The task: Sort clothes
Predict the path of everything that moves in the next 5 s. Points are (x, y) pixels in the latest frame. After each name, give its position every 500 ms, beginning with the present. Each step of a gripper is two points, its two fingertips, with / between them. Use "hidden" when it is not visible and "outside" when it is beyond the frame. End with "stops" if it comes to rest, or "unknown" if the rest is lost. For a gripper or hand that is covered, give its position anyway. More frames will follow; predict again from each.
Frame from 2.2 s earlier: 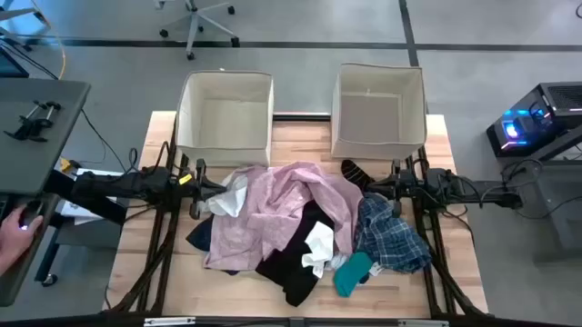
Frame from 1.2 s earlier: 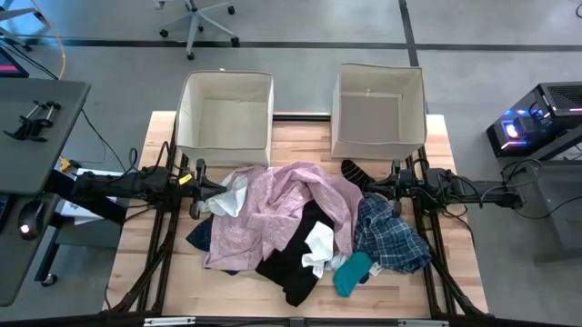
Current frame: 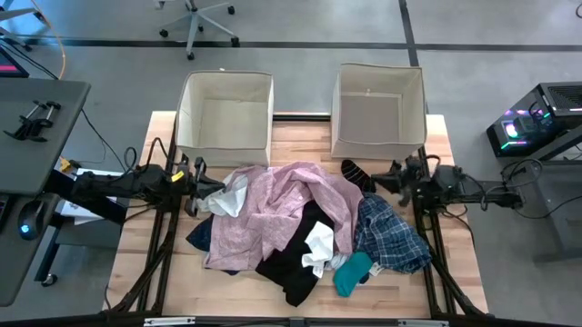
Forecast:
black striped sock: (358, 176) (358, 176) (358, 176) (357, 176) (361, 157) (369, 125) (374, 106) hidden hidden (384, 135) (384, 135)
robot's right gripper: (372, 176)/(372, 176) (374, 173)/(375, 173) (373, 187)/(381, 184) (365, 189)/(367, 188) (362, 178)/(362, 178) (361, 145)/(361, 145) (390, 91)/(390, 91) (390, 103)/(395, 101) (375, 118)/(382, 115) (363, 185)/(367, 180) (381, 207)/(389, 201)

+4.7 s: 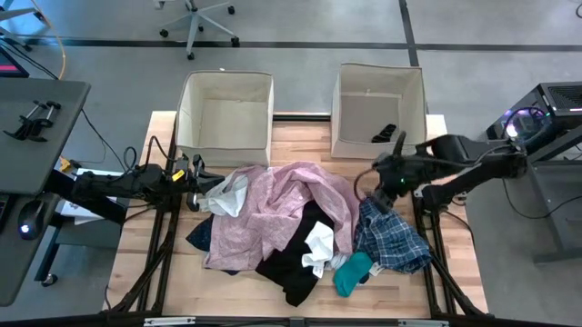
blue plaid shorts: (388, 236) (388, 236) (388, 236) (388, 239) (383, 214) (375, 170) (366, 127) (388, 80) (373, 106) (374, 120) (375, 124)
robot's right gripper: (373, 200)/(378, 195) (385, 221)/(397, 210) (381, 233)/(400, 224) (377, 240)/(391, 235) (383, 233)/(386, 232) (384, 207)/(384, 206) (383, 136)/(384, 135) (408, 86)/(411, 85) (381, 109)/(383, 108) (375, 131)/(380, 129) (374, 127)/(385, 123)

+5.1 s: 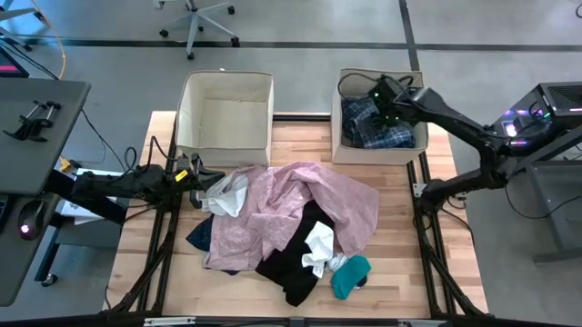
teal sock: (349, 276) (349, 276) (349, 276) (349, 276) (350, 277) (350, 277) (350, 277) (351, 277) (350, 278) (353, 272) (356, 262)
light grey striped sock: (346, 270) (346, 270) (346, 270) (346, 270) (346, 270) (346, 270) (347, 270) (347, 270) (347, 271) (353, 262) (354, 253)
robot's right gripper: (372, 122)/(384, 117) (333, 136)/(340, 125) (333, 193)/(332, 179) (345, 234)/(351, 224) (354, 282)/(355, 268) (361, 281)/(363, 269) (371, 276)/(377, 268) (364, 270)/(373, 268) (362, 269)/(364, 269) (361, 268)/(361, 268) (367, 250)/(370, 249)

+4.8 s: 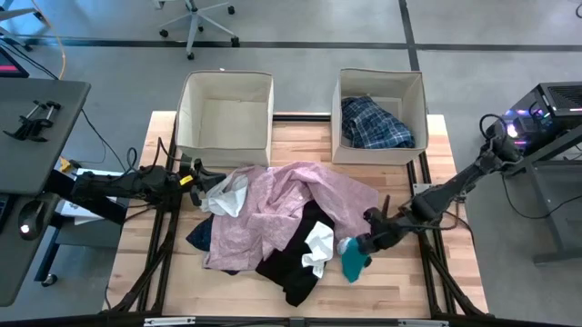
teal sock: (355, 260) (357, 264) (355, 260) (352, 255) (352, 227) (366, 128) (386, 116) (384, 120) stops
robot's right gripper: (362, 252)/(362, 252) (361, 251)/(365, 250) (360, 247)/(366, 246) (358, 249)/(363, 248) (344, 231)/(345, 231) (374, 116)/(375, 115) (389, 113)/(395, 110) (361, 142)/(368, 137) (361, 249)/(363, 241) (360, 261)/(362, 252) (359, 261)/(359, 260)

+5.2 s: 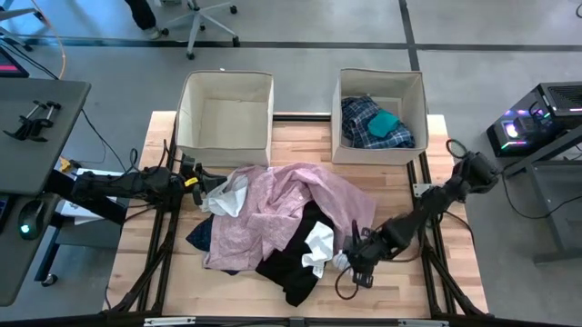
light grey striped sock: (353, 261) (355, 234) (364, 137) (372, 133) (375, 131) (375, 131) (375, 131) (375, 131) (375, 131) (375, 131) hidden
white sock: (318, 248) (318, 248) (318, 248) (318, 248) (318, 248) (318, 248) (318, 248) (316, 248) (314, 246) (312, 243) (340, 154)
robot's right gripper: (356, 267)/(356, 267) (348, 237)/(348, 237) (374, 130)/(375, 130) (381, 124)/(385, 123) (361, 122)/(366, 120) (330, 180)/(332, 176) (320, 233)/(323, 225) (325, 238)/(331, 226) (326, 245)/(328, 240) (321, 229)/(321, 229) (349, 148)/(349, 148)

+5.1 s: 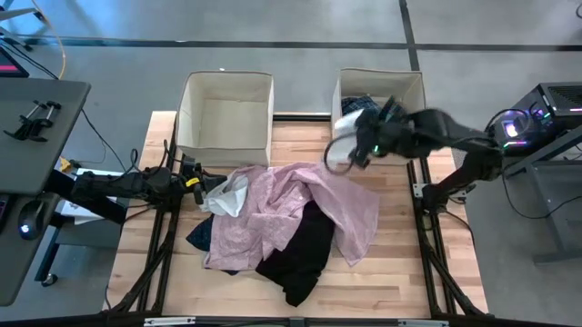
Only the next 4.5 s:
white sock: (346, 136) (375, 109) (371, 124) (372, 130) (371, 130) (370, 132) (370, 133) (370, 133) (370, 133) hidden
pink shirt: (289, 212) (289, 212) (289, 212) (289, 212) (289, 212) (289, 212) (289, 212) (289, 213) (288, 210) (330, 127)
robot's right gripper: (361, 129)/(361, 129) (388, 97)/(389, 97) (372, 141)/(376, 140) (371, 129)/(380, 126) (341, 141)/(347, 135) (303, 183)/(307, 174) (286, 186)/(294, 175) (289, 199)/(293, 195) (292, 182)/(293, 181) (374, 92)/(374, 92)

